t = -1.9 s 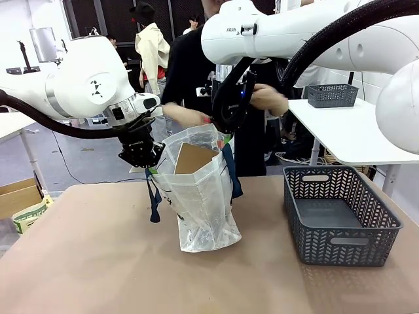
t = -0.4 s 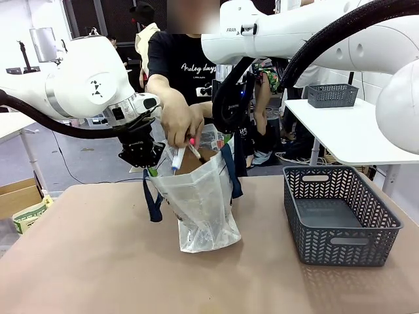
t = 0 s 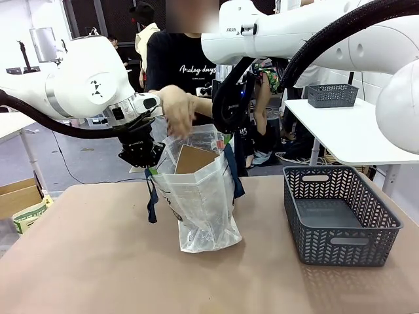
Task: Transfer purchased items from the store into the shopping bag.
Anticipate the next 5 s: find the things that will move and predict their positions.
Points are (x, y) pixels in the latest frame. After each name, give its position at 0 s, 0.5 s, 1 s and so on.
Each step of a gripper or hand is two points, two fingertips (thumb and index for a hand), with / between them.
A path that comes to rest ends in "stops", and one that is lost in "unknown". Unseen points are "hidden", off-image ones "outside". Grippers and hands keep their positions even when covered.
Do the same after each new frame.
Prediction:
gray perforated plastic basket: (339, 215) (339, 215) (339, 215) (339, 215) (339, 215) (337, 207) (328, 171) (338, 148) (347, 125) (362, 118) (376, 121)
hand on the left: (192, 122)/(187, 138) (206, 119)/(204, 128) outside outside outside outside (202, 136)/(201, 146) (253, 129)/(255, 139) (305, 121)/(310, 132) (344, 117)/(349, 129) (362, 117)/(364, 129)
hand on the right: (187, 109)/(179, 118) (240, 140)/(240, 150) (282, 170)/(286, 179) (280, 170)/(286, 177) (283, 157)/(287, 166) (312, 159)/(311, 172) (304, 136)/(303, 147) (309, 123)/(311, 132) (314, 110)/(318, 116) (333, 106)/(338, 110) (350, 106)/(355, 110)
robot's left gripper: (155, 177)/(154, 177) (155, 177)/(154, 177) (155, 177)/(154, 177) (155, 177)/(154, 177) (155, 177)/(154, 177) (155, 177)/(154, 177) (155, 177)/(154, 177) (155, 177)/(154, 177) (157, 177)/(156, 177) (176, 173)/(176, 173) (181, 170)/(180, 170)
robot's right gripper: (228, 145)/(227, 146) (228, 145)/(227, 146) (228, 145)/(227, 146) (228, 145)/(227, 146) (228, 145)/(227, 146) (228, 145)/(227, 146) (228, 145)/(227, 146) (228, 145)/(227, 146) (224, 144)/(223, 145) (207, 149)/(207, 149) (207, 151)/(207, 151)

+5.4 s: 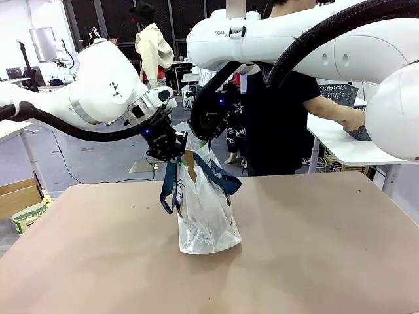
gray perforated plastic basket: (333, 96) (333, 96) (333, 96) (333, 96) (333, 96) (333, 96) (333, 96) (331, 100) (338, 107) (353, 108) (355, 108)
hand on the left: (365, 118)/(361, 130) (337, 127)/(338, 133) (300, 159)/(300, 166) (292, 167)/(290, 176) (289, 175)/(286, 183) (304, 172)/(300, 181) (298, 169)/(291, 178) (299, 169)/(287, 173) (299, 167)/(285, 172) (294, 169)/(280, 173) (293, 168)/(279, 173)
hand on the right: outside (319, 103)/(316, 112) outside outside outside outside (317, 90)/(315, 96) (317, 94)/(316, 101) (327, 100)/(325, 111) (340, 101)/(336, 112) (332, 96)/(328, 106)
robot's left gripper: (183, 168)/(183, 168) (193, 163)/(193, 163) (196, 163)/(196, 163) (197, 164)/(197, 164) (203, 159)/(195, 163) (206, 154)/(197, 159) (210, 152)/(201, 158) (211, 151)/(202, 158) (211, 149)/(202, 156) (213, 144)/(199, 156) (215, 147)/(197, 161)
robot's right gripper: (203, 152)/(203, 152) (196, 151)/(196, 151) (194, 150)/(193, 150) (195, 150)/(194, 150) (195, 151)/(194, 151) stops

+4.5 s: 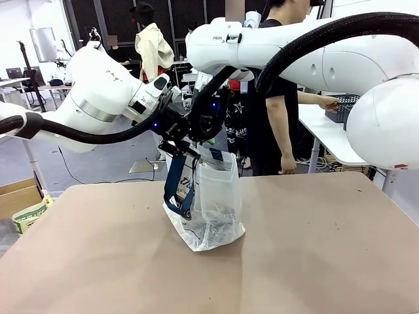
hand on the left: (294, 169)/(280, 173) (293, 168)/(279, 173) (291, 169)/(278, 174) (290, 171)/(276, 174) (277, 169)/(268, 174) (257, 165)/(255, 172) (251, 161)/(252, 170) (248, 157)/(251, 167) (247, 154)/(251, 165) (246, 153)/(251, 164) (245, 151)/(250, 164)
hand on the right: (340, 101)/(336, 112) (332, 96)/(328, 106) outside outside outside outside outside (247, 143)/(249, 151) stops
robot's left gripper: (213, 144)/(199, 156) (215, 147)/(197, 161) (216, 155)/(197, 169) (216, 159)/(199, 170) (209, 163)/(203, 167) (201, 165)/(201, 166) stops
robot's right gripper: (194, 154)/(194, 154) (194, 154)/(194, 154) (195, 154)/(194, 154) (195, 154)/(194, 154) (195, 154)/(195, 154) (195, 154)/(194, 154) (195, 152)/(194, 152) (210, 140)/(198, 137) (236, 122)/(216, 121) (258, 107)/(251, 112) (273, 110)/(268, 115)

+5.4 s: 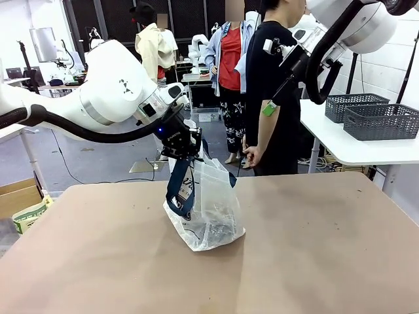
white shopping bag with blue handles: (203, 196) (200, 196) (170, 195) (160, 186) (149, 177) (138, 167) (94, 164) (64, 171) (59, 183) stops
robot's left gripper: (201, 165)/(201, 165) (191, 164)/(191, 164) (169, 153)/(168, 154) (155, 138)/(155, 138) (157, 143)/(156, 143) (131, 129)/(131, 129) (80, 123)/(80, 123) (49, 140)/(49, 140) (49, 155)/(49, 155) stops

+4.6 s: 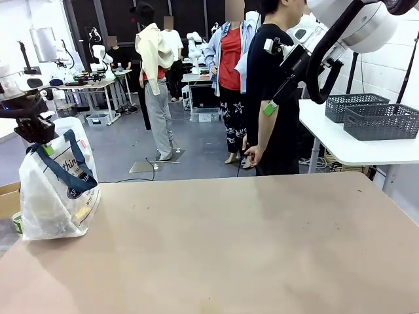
robot's left gripper: (49, 155)/(49, 155) (49, 155)/(49, 155) (50, 155)/(48, 155) (52, 154)/(41, 154) (54, 147)/(33, 147) (49, 139)/(29, 139) (45, 129)/(37, 125) (52, 122)/(59, 115) (64, 112)/(71, 105) stops

